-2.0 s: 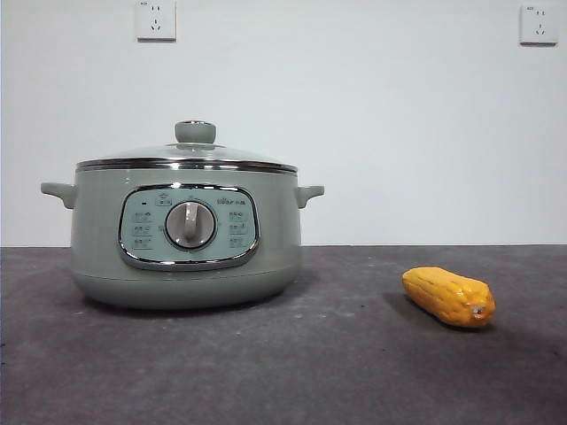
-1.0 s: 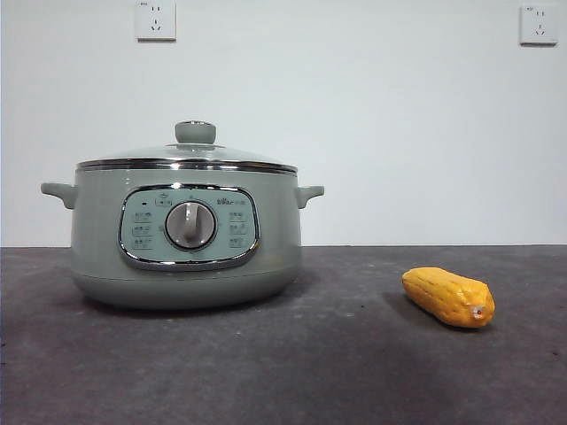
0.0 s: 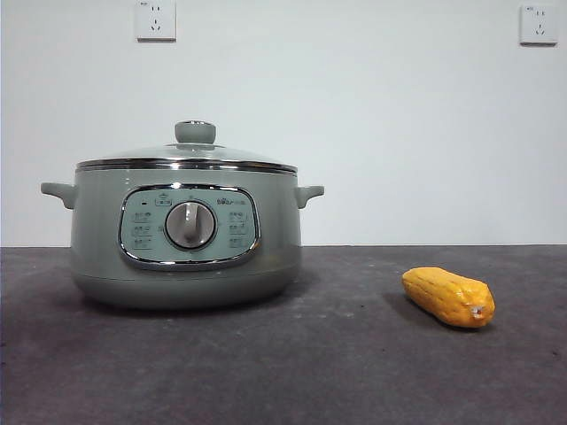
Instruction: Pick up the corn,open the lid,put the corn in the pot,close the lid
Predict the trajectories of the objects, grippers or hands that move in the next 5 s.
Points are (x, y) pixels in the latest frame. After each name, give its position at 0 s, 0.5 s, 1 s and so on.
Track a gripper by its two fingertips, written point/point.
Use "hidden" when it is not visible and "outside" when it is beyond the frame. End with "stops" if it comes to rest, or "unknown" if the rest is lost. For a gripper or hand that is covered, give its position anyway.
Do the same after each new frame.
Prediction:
yellow corn cob: (448, 297) (448, 297) (448, 297) (448, 297) (453, 283) (471, 105) (527, 11) (528, 2) (529, 2) (531, 1) (435, 4)
left gripper: outside outside outside outside outside (95, 27)/(146, 0) (152, 109)/(207, 95) (168, 138)/(220, 130) (174, 139)/(217, 137) (172, 132)/(209, 130) outside
right gripper: outside (497, 25)/(565, 40) (405, 240)/(484, 251) (408, 284)/(467, 284) (422, 271)/(453, 266) (440, 89)/(474, 87) outside outside outside outside outside

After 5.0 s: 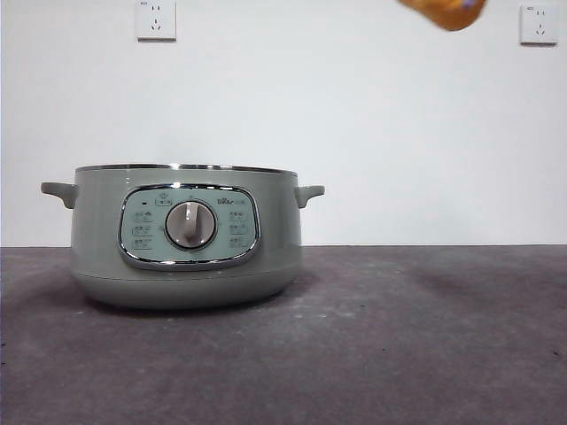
yellow corn cob: (441, 4) (293, 10) (220, 124) hidden hidden hidden hidden hidden hidden hidden hidden
glass pot lid with knob: hidden hidden hidden hidden hidden hidden (85, 35) (123, 62) (166, 118) (187, 148) (187, 152)
left gripper: outside outside outside outside outside outside outside (115, 45)/(161, 36) (151, 98)/(191, 93) (175, 136)/(213, 133) (176, 142)/(214, 140)
right gripper: outside outside (187, 133)/(216, 137) (181, 198)/(210, 203) (173, 194)/(218, 202) (185, 75)/(243, 90) outside outside outside outside outside

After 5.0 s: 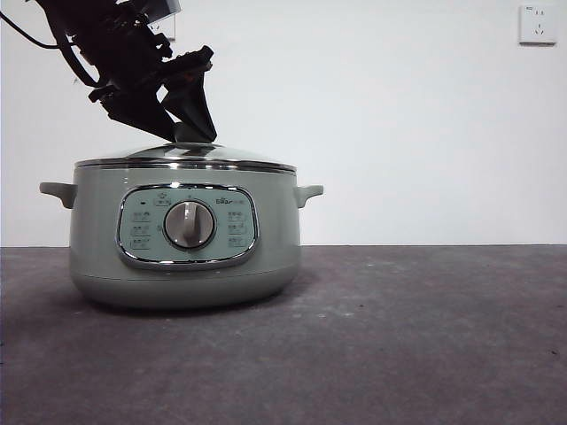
left gripper: (176, 142)/(214, 140) (172, 118)/(221, 109) (139, 51)/(190, 26) outside outside outside outside outside outside outside outside

